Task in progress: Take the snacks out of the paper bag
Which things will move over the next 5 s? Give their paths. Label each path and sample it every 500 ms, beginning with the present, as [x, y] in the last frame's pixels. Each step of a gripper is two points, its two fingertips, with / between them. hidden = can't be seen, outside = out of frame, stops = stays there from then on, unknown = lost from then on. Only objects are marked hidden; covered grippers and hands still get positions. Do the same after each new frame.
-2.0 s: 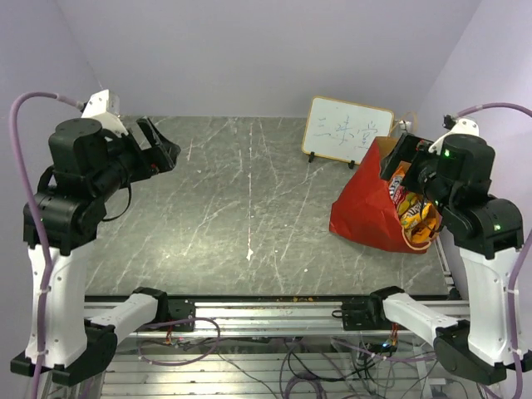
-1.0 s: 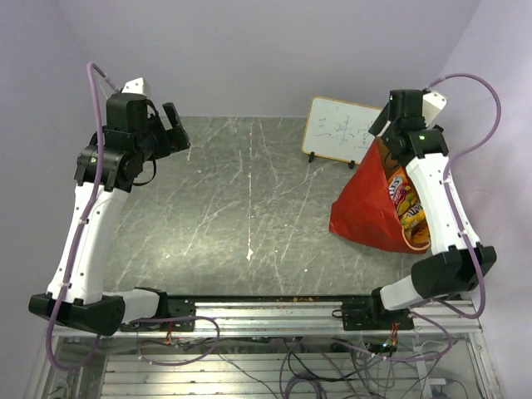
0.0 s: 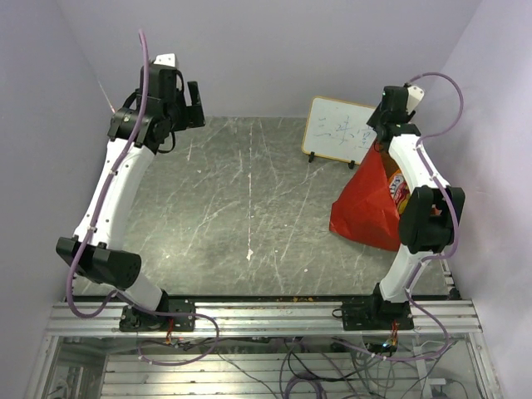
red paper bag: [385, 204] [384, 203] [382, 203] [374, 208] [349, 201] stops
orange Fox's candy packet: [402, 190] [400, 189] [395, 188] [374, 193] hidden [342, 190] stops
yellow M&M's packet: hidden [413, 210] [410, 206] hidden hidden hidden [352, 179] stops
robot's left gripper: [168, 120]/[200, 117] [177, 120]/[207, 116] [175, 128]/[206, 123] [179, 146]/[208, 138] [197, 168]/[221, 156] [226, 171]/[243, 158] [248, 183]/[265, 171] [240, 193]/[258, 185] [233, 200]/[252, 195] [234, 202]/[253, 198] [234, 205]/[254, 202]
robot's right gripper: [378, 121]/[390, 129] [377, 120]/[377, 121] [355, 126]/[356, 126] [304, 157]/[305, 157] [262, 188]/[269, 186] [306, 169]/[340, 164] [402, 149]/[441, 163] [416, 168]/[445, 189] [411, 162]/[420, 171] [387, 161]/[392, 166] [386, 154]/[392, 158]

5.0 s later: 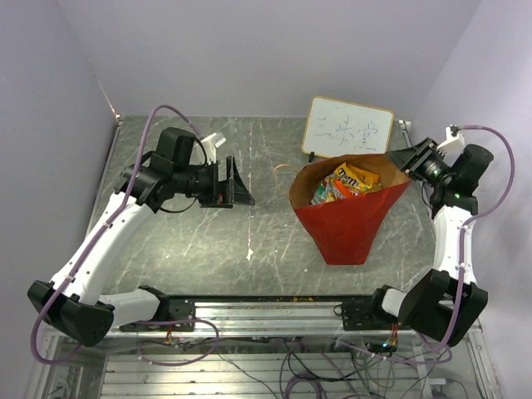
red paper bag: [348, 201] [337, 201] [327, 201] [326, 198] [340, 188] [325, 202] [316, 206] [313, 209] [313, 209] [313, 209] [316, 207]
orange Fox's candy packet: [342, 190] [328, 190] [315, 190] [314, 189] [324, 191] [306, 213] [294, 219] [291, 223] [291, 223] [292, 221] [298, 216]
yellow M&M's packet: [352, 179] [338, 177] [327, 176] [323, 174] [322, 169] [310, 185] [289, 193] [285, 197] [286, 197] [288, 197] hidden
teal snack packet: [322, 194] [318, 194] hidden hidden hidden [300, 180] [289, 185] [285, 187] hidden hidden hidden
robot's left gripper: [233, 205]/[254, 202] [231, 197]/[252, 193] [230, 195]/[253, 187] [260, 187]/[260, 187] [300, 188]/[300, 188] [272, 236]/[272, 236] [262, 228]/[271, 227] [254, 206]/[268, 206] [279, 223]/[292, 223] [276, 232]/[295, 231] [290, 232]/[293, 232]
robot's right gripper: [387, 153]/[391, 156] [373, 140]/[373, 140] [344, 142]/[345, 142] [353, 131]/[354, 131] [379, 114]/[380, 114] [326, 167]/[326, 167] [328, 145]/[329, 145] [332, 143]/[333, 144] [334, 142]/[335, 143] [336, 145]/[337, 145] [342, 147]/[342, 147]

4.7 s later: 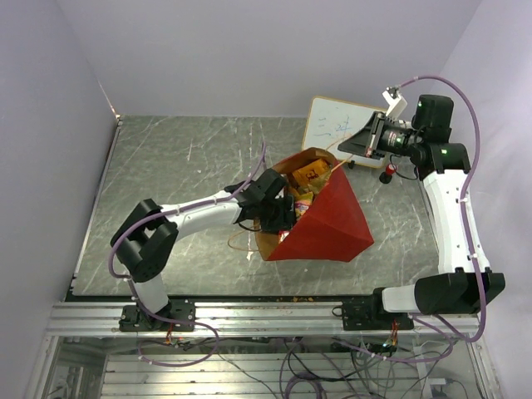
red paper bag: [313, 209] [320, 205] [321, 203] [320, 203] [316, 205] [313, 207] [314, 207] [316, 206] [319, 205] [323, 206] [325, 206]
orange Fox's candy packet: [294, 218] [301, 215] [305, 195] [258, 177] [207, 175] [179, 170] [168, 167] [168, 174] stops
yellow M&M's packet: [291, 197] hidden [301, 221] [289, 210] [282, 209] [280, 215] [280, 216] [282, 214] [284, 212] [287, 210] [287, 209]
teal snack packet: hidden hidden hidden [298, 196] [297, 197] [295, 199] [295, 199] [296, 197] [298, 196] [305, 198] [310, 200]
robot's left gripper: [281, 234]/[298, 232] [292, 222]/[292, 222] [297, 199]/[297, 199] [262, 183]/[262, 183] [198, 181]/[198, 181] [174, 168]/[174, 168] [164, 161]/[164, 161] [171, 200]/[185, 178] [228, 161]/[251, 152] [290, 191]/[312, 203] [292, 199]/[308, 210]
robot's right gripper: [339, 147]/[340, 147] [345, 146]/[346, 147] [348, 141]/[348, 141] [351, 142]/[352, 142] [343, 149]/[344, 149] [332, 158]/[332, 158] [339, 143]/[340, 143] [351, 140]/[352, 140] [362, 142]/[363, 142] [368, 146]/[369, 146] [369, 146]/[370, 146]

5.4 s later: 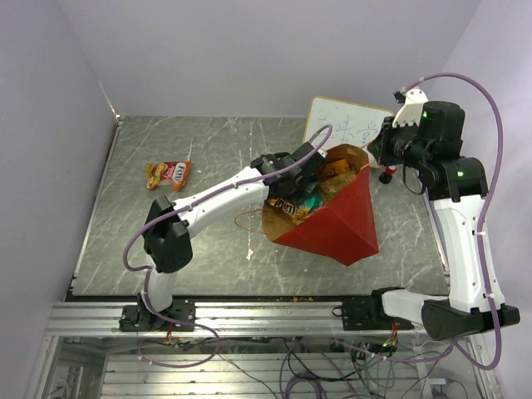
red paper bag: [325, 206] [325, 206] [326, 206] [324, 207] [322, 212] [321, 218] [327, 220] [337, 218] stops
yellow M&M's packet: [287, 207] [288, 208] [290, 206] [286, 185] [265, 161] [248, 153] [235, 156] [214, 159] [168, 169] [168, 171] [172, 177]
teal snack packet: [309, 200] [309, 200] [309, 199] [308, 197] [301, 210] [301, 228] [307, 229] [311, 220] stops
robot's left gripper: [278, 186]/[296, 200] [278, 199]/[292, 210] [287, 201]/[287, 201] [282, 182]/[282, 182] [256, 157]/[256, 157] [235, 151]/[235, 151] [233, 149]/[233, 149] [208, 159]/[208, 159] [162, 168]/[162, 168] [165, 184]/[165, 184] [168, 184]/[168, 184]
robot's right gripper: [369, 147]/[370, 146] [369, 147]/[370, 147] [370, 147]/[371, 147] [365, 142]/[366, 141] [343, 138]/[343, 137] [335, 158]/[336, 157] [358, 135]/[359, 135] [356, 150]/[357, 150] [358, 151]/[359, 150] [357, 147]/[358, 146] [355, 147]/[356, 146]

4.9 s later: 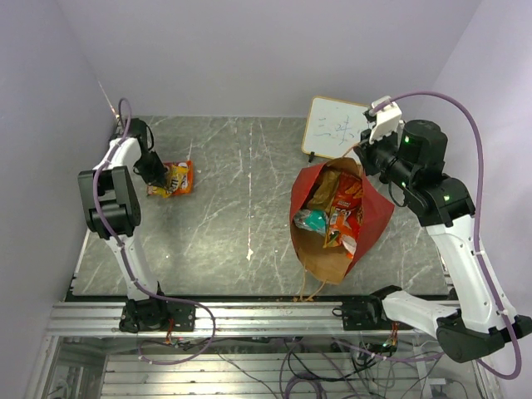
teal snack packet: [312, 220] [312, 220] [312, 221] hidden hidden hidden hidden hidden hidden [323, 211] [317, 176]
robot's left gripper: [168, 188]/[168, 188] [166, 176]/[168, 174] [157, 172]/[174, 158] [266, 186]/[287, 190] [329, 217]/[338, 242] [324, 218]/[327, 243] [311, 212]/[316, 236] [307, 217]/[309, 223] [306, 220]/[306, 220] [316, 205]/[316, 205] [304, 173]/[304, 173]

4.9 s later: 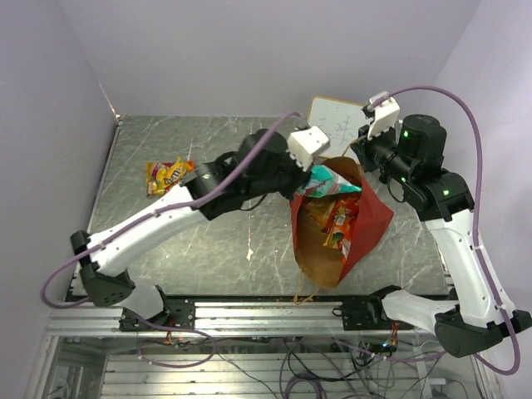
teal snack packet: [328, 182] [231, 134] [216, 156] [212, 167] hidden [214, 173] stops
robot's left gripper: [310, 176]/[310, 176] [214, 140]/[214, 140] [212, 160]/[212, 160] [216, 161]/[216, 161] [215, 176]/[220, 178] [207, 187]/[230, 191] [209, 167]/[234, 170] [257, 166]/[281, 172] [314, 210]/[326, 218] [328, 239]/[340, 247] [324, 233]/[345, 244]

